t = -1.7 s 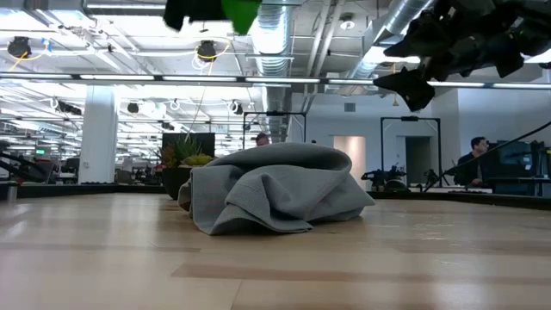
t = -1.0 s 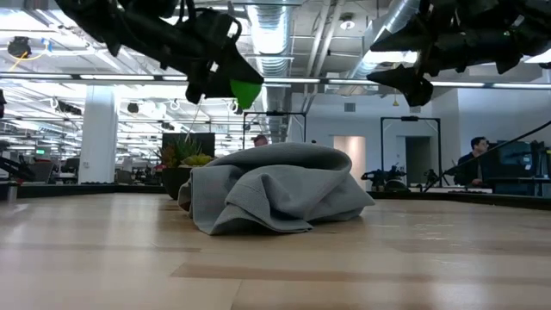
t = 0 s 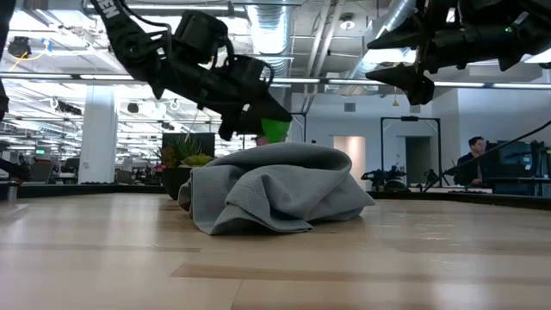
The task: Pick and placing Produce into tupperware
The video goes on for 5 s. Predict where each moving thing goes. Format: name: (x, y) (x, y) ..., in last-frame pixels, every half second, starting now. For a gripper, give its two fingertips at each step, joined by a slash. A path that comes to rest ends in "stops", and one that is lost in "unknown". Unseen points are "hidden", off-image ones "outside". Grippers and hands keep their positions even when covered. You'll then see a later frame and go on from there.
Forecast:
green leafy produce piece: (275, 127) (275, 136) (275, 144) hidden hidden hidden hidden hidden hidden hidden hidden
robot's left gripper: (281, 129)/(291, 118) (286, 146)/(296, 136) (283, 152)/(293, 142) (283, 151)/(295, 140) (288, 141)/(299, 129) (302, 109)/(311, 94) (272, 59)/(279, 36) (228, 58)/(234, 38) (215, 47)/(217, 29) (185, 31)/(177, 10) (167, 34)/(155, 11)
robot's right gripper: (368, 46)/(367, 76) (368, 47)/(367, 76) (368, 49)/(367, 77) (368, 49)/(367, 77) (368, 50)/(367, 78) (369, 53)/(368, 81) (369, 55)/(368, 81) (368, 60)/(369, 85) (373, 37)/(365, 62) (380, 12)/(365, 36) (422, 6)/(400, 33)

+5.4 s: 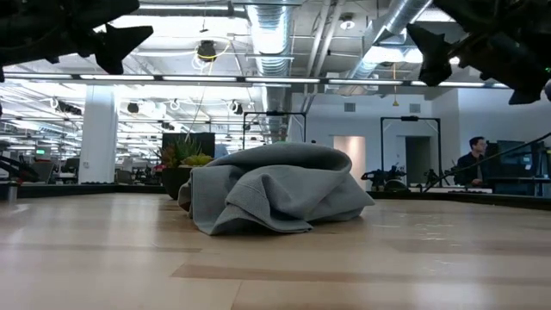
robot's left gripper: (153, 28)/(140, 5) (144, 25)/outside (141, 19)/outside outside outside outside outside outside (128, 37)/(93, 10) (126, 60)/(89, 44) (126, 62)/(90, 44)
robot's right gripper: (432, 2)/(405, 29) outside/(436, 1) outside/(442, 12) outside outside outside outside/(455, 9) outside/(456, 11) (492, 27)/(450, 59) (491, 36)/(449, 67) (491, 36)/(449, 67)

